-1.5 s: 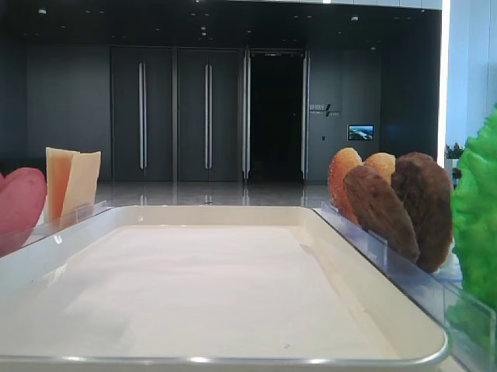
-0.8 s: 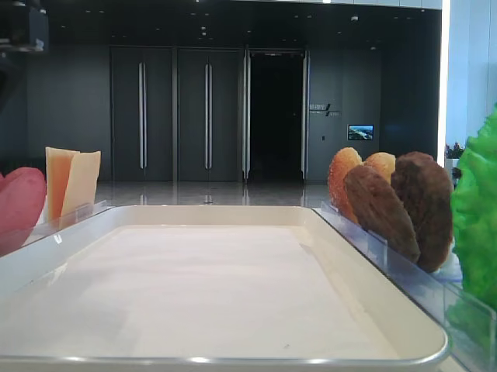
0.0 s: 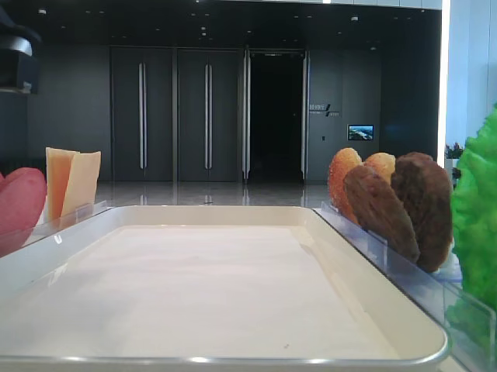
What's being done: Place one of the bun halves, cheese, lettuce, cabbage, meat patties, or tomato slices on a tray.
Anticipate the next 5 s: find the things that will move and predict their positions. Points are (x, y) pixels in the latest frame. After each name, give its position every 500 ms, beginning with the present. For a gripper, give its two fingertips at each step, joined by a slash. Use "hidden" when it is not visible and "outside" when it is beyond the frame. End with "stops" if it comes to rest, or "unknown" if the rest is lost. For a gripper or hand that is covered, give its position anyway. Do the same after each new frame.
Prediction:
toasted bun half: hidden hidden (3, 79) (121, 83) (151, 166) (180, 246) (208, 235) (214, 250) (207, 258) (198, 276) (190, 299)
black robot gripper: outside outside (3, 44)/(0, 56) (132, 55)/(96, 67) (158, 141)/(121, 154) (184, 224)/(146, 237) (209, 214)/(171, 227) (214, 230)/(175, 243) (204, 217)/(146, 253) (186, 179)/(109, 227) (164, 125)/(75, 174)

